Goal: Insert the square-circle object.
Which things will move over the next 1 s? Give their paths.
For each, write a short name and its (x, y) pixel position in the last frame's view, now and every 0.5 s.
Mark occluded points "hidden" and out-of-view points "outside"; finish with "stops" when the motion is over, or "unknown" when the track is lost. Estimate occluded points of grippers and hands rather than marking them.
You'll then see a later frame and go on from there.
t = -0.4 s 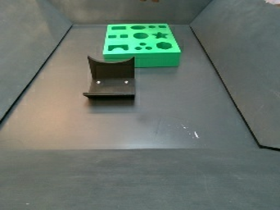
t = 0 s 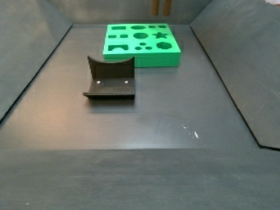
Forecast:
brown square-circle object: (161, 4) (163, 9) (159, 10)

